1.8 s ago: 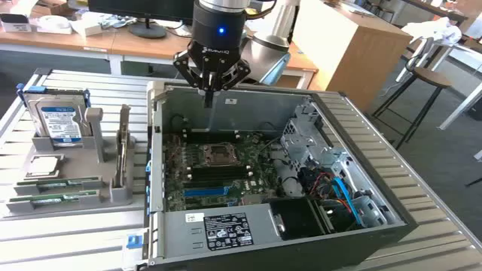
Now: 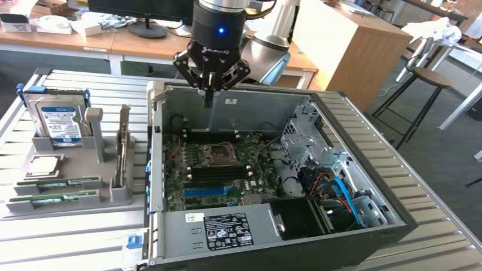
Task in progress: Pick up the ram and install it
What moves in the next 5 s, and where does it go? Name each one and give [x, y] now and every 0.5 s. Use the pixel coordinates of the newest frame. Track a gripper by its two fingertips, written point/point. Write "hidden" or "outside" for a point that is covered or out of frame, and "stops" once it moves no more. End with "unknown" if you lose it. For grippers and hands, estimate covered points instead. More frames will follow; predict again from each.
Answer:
gripper: [207, 105]/[207, 105] [204, 105]/[204, 105] [199, 104]/[199, 104] [191, 104]/[191, 104] [181, 104]/[181, 104] [171, 103]/[171, 103] [163, 103]/[162, 103] [154, 103]/[154, 103] [145, 102]/[145, 102] [133, 102]/[133, 102] [122, 102]/[122, 102]

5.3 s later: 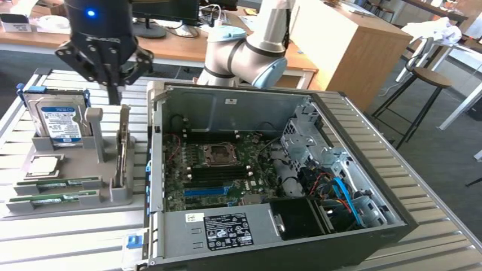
gripper: [116, 101]/[116, 101] [106, 101]/[106, 101] [95, 101]/[95, 101] [85, 100]/[85, 100] [74, 100]/[74, 100] [63, 100]/[63, 100] [53, 99]/[53, 99] [46, 99]/[46, 99] stops

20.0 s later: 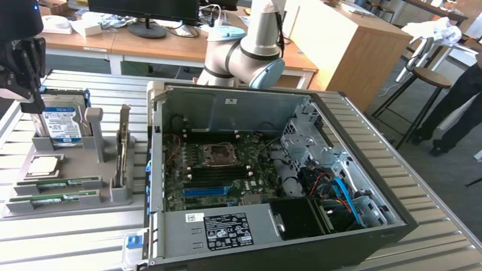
gripper: [35, 111]/[34, 111] [34, 111]/[34, 111] [34, 111]/[34, 111] [35, 111]/[35, 111] [38, 111]/[38, 111] [41, 111]/[41, 111] [42, 111]/[42, 111] [42, 111]/[42, 111] [42, 111]/[42, 111] [43, 109]/[41, 114] [44, 107]/[40, 116]

